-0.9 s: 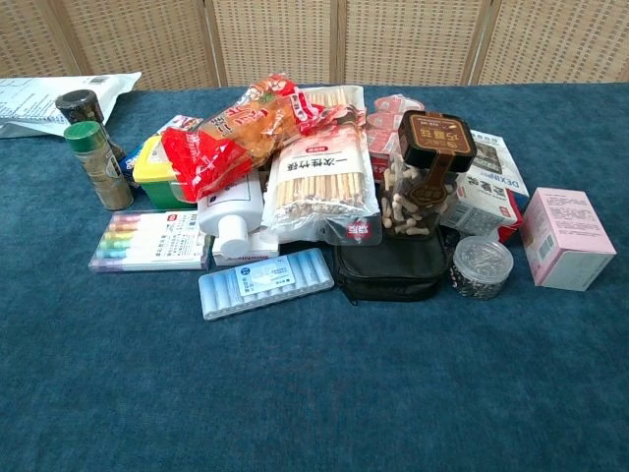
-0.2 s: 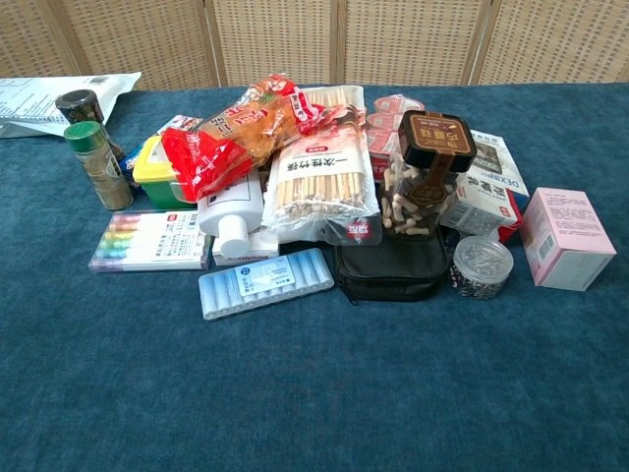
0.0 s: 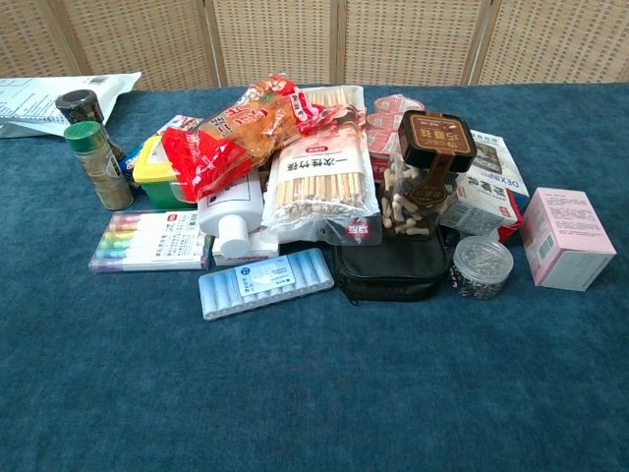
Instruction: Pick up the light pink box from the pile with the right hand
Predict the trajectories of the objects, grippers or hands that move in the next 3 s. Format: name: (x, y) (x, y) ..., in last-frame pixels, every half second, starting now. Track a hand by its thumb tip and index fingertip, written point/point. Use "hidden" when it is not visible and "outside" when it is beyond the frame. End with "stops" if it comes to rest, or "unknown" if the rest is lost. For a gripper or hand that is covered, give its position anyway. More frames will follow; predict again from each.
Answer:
light pink box: (567, 239) (567, 239) (567, 239) (568, 235) (568, 208) (566, 113) (559, 0)
right five-fingered robot hand: outside (592, 255)/(547, 149) (574, 260)/(535, 167) (574, 260)/(536, 168) (576, 237)/(540, 144) (576, 171)/(544, 74) outside

